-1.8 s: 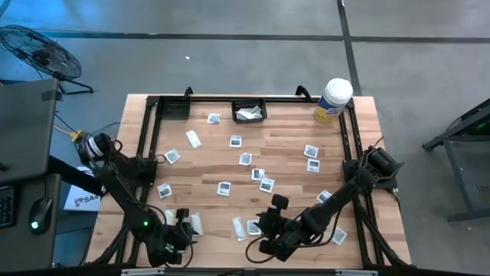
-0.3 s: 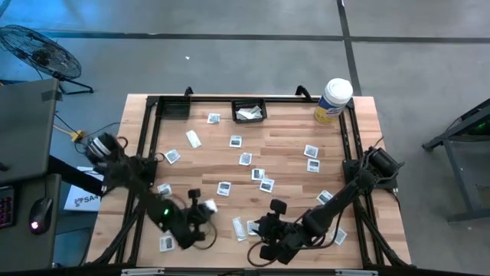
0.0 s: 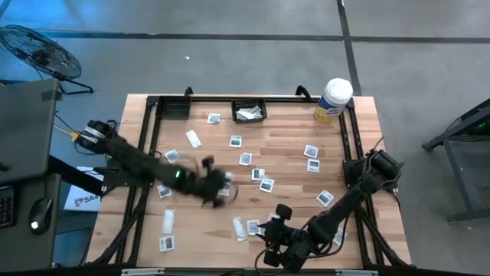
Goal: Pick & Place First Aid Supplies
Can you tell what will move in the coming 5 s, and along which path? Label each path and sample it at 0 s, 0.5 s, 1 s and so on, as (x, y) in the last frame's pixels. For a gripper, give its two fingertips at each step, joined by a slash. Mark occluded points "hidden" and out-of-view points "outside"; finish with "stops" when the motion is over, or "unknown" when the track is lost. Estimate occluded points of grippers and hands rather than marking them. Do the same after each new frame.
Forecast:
long white wrapped bandage: (227, 179) (249, 115) (252, 113) (251, 113) stops
long white wrapped bandage: (239, 228) (239, 228) (239, 228) (239, 228) (239, 228) (239, 228) (239, 228) (239, 228) (240, 230) (243, 227) (233, 181)
robot's left gripper: (231, 177)/(231, 177) (244, 110)/(244, 110) (247, 107)/(247, 107) (251, 110)/(255, 112) (248, 111)/(252, 114) (237, 128)/(240, 133) (212, 159)/(213, 165) (210, 159)/(212, 164) (210, 159)/(212, 164) (210, 158)/(212, 164) (209, 153)/(212, 159)
robot's right gripper: (256, 233)/(258, 226) (255, 233)/(257, 227) (254, 234)/(256, 227) (254, 234)/(256, 227) (256, 241)/(257, 233) (249, 237)/(249, 230) (240, 243)/(240, 236) (242, 244)/(240, 238) (243, 241)/(242, 236) (244, 235)/(244, 235) (229, 192)/(229, 191)

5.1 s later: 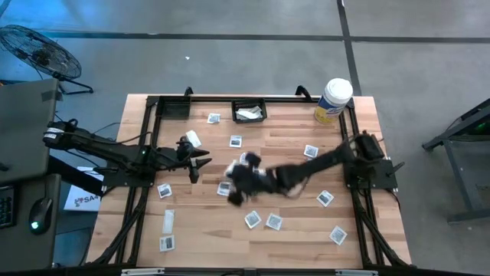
long white wrapped bandage: (230, 170) hidden (250, 113) stops
robot's left gripper: (210, 152)/(212, 159) (204, 152)/(206, 159) (200, 154)/(202, 161) (200, 154)/(202, 161) (201, 152)/(203, 158) (201, 154)/(203, 161) (187, 163)/(190, 168) (193, 147)/(198, 152) (197, 143)/(202, 147) stops
robot's right gripper: (227, 176)/(227, 176) (230, 122)/(230, 122) (242, 105)/(242, 105) (244, 107)/(248, 106) (234, 111)/(240, 108) (222, 156)/(226, 150) (231, 203)/(233, 195) (233, 207)/(236, 199) stops

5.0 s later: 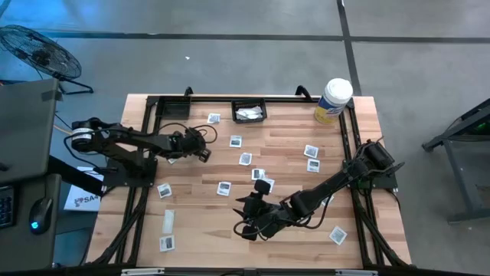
long white wrapped bandage: hidden hidden (248, 125) (249, 118) (250, 112) stops
long white wrapped bandage: (168, 222) (168, 222) (168, 222) (168, 222) (168, 222) (168, 222) (168, 222) (168, 222) (168, 222) hidden (208, 212)
robot's left gripper: (200, 144)/(200, 144) (228, 141)/(228, 141) (243, 124)/(243, 124) (243, 113)/(243, 113) (238, 104)/(237, 110) (231, 110)/(232, 117) (218, 149)/(218, 157) (190, 212)/(187, 220) (171, 225)/(168, 233) (173, 213)/(173, 221) (214, 205)/(212, 213)
robot's right gripper: (234, 209)/(236, 201) (242, 223)/(244, 215) (244, 230)/(245, 221) (245, 230)/(245, 222) (245, 230)/(245, 221) (245, 230)/(245, 221) (245, 231)/(246, 223) (245, 233)/(245, 224) (242, 226)/(243, 218) (240, 232)/(241, 223) (238, 230)/(239, 221)

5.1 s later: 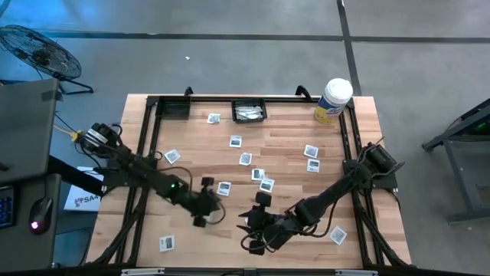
long white wrapped bandage: (208, 212) (206, 213) (206, 213) (206, 213) (206, 213) (206, 213) (206, 213) (206, 213) (207, 211) (221, 188) (247, 137)
robot's left gripper: (221, 202)/(220, 210) (206, 203)/(203, 211) (201, 194)/(199, 202) (206, 198)/(205, 205) (205, 191)/(203, 202) (202, 189)/(201, 202) (205, 192)/(204, 205) (208, 200)/(207, 208) (208, 200)/(208, 200) (222, 182)/(222, 182) (245, 125)/(245, 125)
robot's right gripper: (237, 225)/(238, 216) (226, 219)/(228, 211) (220, 220)/(222, 212) (223, 229)/(225, 220) (223, 228)/(224, 220) (223, 228)/(224, 220) (222, 226)/(224, 218) (223, 226)/(225, 218) (223, 228)/(224, 220) (236, 239)/(236, 230) (242, 235)/(244, 226)

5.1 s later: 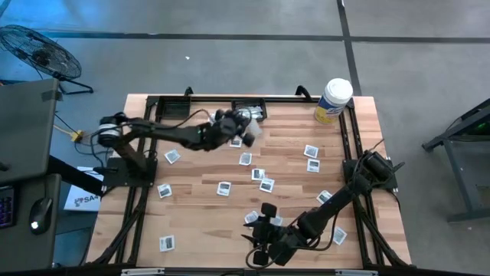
long white wrapped bandage: (253, 126) (257, 113) (250, 111) stops
robot's left gripper: (248, 118)/(248, 118) (253, 106)/(253, 106) (244, 102)/(245, 102) (240, 107)/(245, 109) (223, 129)/(227, 134) (218, 122)/(220, 126) (216, 122)/(218, 127) (213, 105)/(216, 108) (217, 105)/(220, 108) (217, 108)/(219, 110) (213, 107)/(213, 108)

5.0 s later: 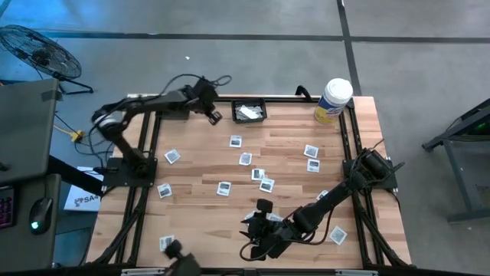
robot's left gripper: (213, 107)/(213, 108) (177, 95)/(177, 95) (178, 105)/(180, 106) (185, 113)/(189, 115) (188, 158)/(191, 162) (173, 154)/(177, 157) (189, 162)/(193, 166) (201, 164)/(204, 168) (200, 158)/(204, 162) stops

